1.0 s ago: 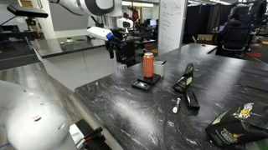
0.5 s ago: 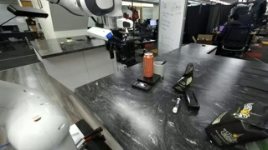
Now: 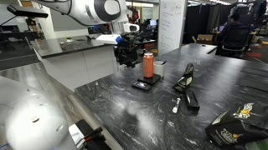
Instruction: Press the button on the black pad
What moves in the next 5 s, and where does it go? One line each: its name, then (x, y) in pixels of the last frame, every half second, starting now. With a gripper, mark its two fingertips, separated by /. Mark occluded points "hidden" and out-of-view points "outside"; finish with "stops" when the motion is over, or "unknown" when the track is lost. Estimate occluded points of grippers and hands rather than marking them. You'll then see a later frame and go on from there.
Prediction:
black robot gripper: (120, 64)/(133, 67) (129, 71)/(142, 74) (134, 77)/(144, 79) (138, 81)/(144, 82) (142, 85)/(144, 85) (143, 86)/(145, 86) (143, 86)/(145, 87) (144, 87)/(145, 88) (145, 88)/(147, 88) stops

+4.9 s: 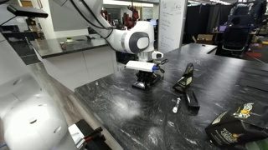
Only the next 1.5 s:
black robot gripper: (146, 88)/(147, 89) (146, 88)/(147, 89) (145, 85)/(146, 86) (143, 80)/(144, 81)

